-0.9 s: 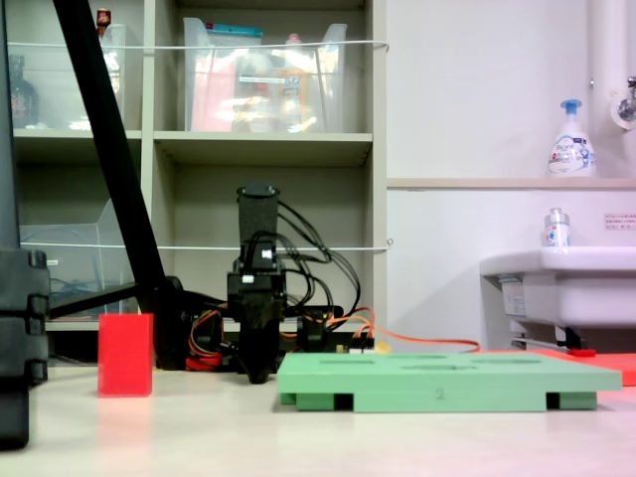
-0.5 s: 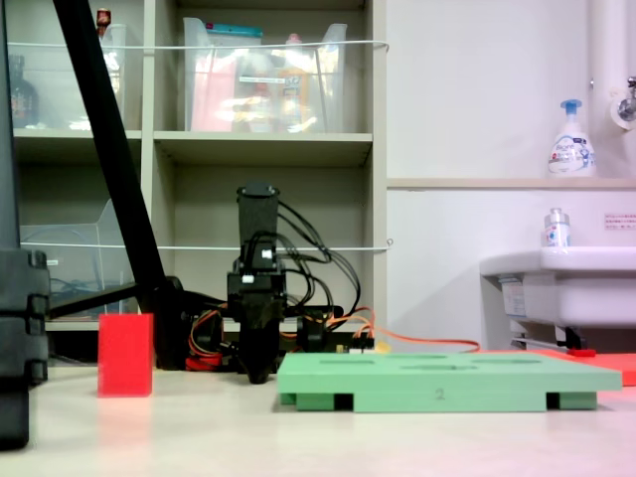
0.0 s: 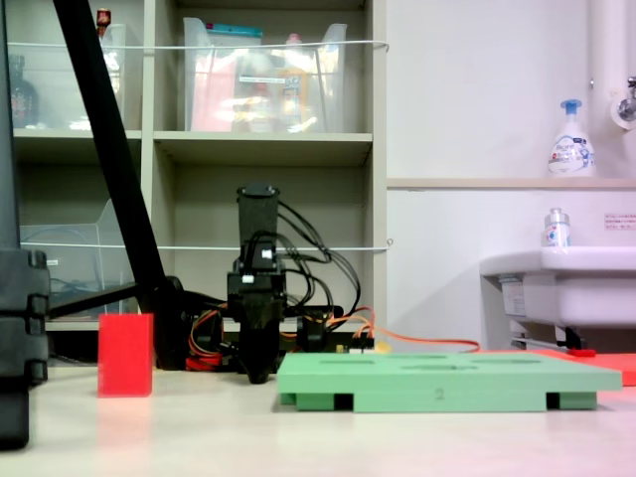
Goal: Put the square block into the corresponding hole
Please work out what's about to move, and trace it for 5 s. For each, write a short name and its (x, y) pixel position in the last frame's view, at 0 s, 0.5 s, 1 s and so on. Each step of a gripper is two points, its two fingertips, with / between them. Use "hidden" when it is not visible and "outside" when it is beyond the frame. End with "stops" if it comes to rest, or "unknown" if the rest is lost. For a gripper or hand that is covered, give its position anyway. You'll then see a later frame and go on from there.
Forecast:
red square block: (125, 355) (125, 355) (125, 355) (125, 355) (125, 355) (128, 354) (149, 340) (212, 301) (311, 294) (331, 314) (349, 326)
black robot gripper: (256, 380)/(260, 382) (187, 311)/(235, 345) (141, 313)/(215, 348) (95, 315)/(195, 351) (50, 317)/(176, 355) (72, 339)/(168, 369) (119, 333)/(184, 346) (182, 297)/(244, 311) (280, 291)/(344, 297) (299, 315)/(362, 319) (318, 328)/(380, 331)

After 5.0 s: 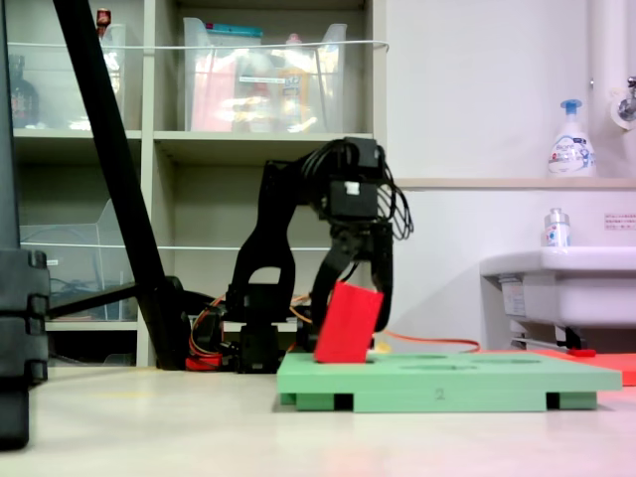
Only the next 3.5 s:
red square block: (349, 326) (354, 346) (348, 352) stops
black robot gripper: (318, 328)/(380, 331) (318, 342)/(384, 350) (289, 322)/(383, 357) (271, 231)/(361, 260) (228, 168)/(281, 208) (244, 317)/(254, 328) (255, 380)/(259, 382) (255, 380)/(259, 382)

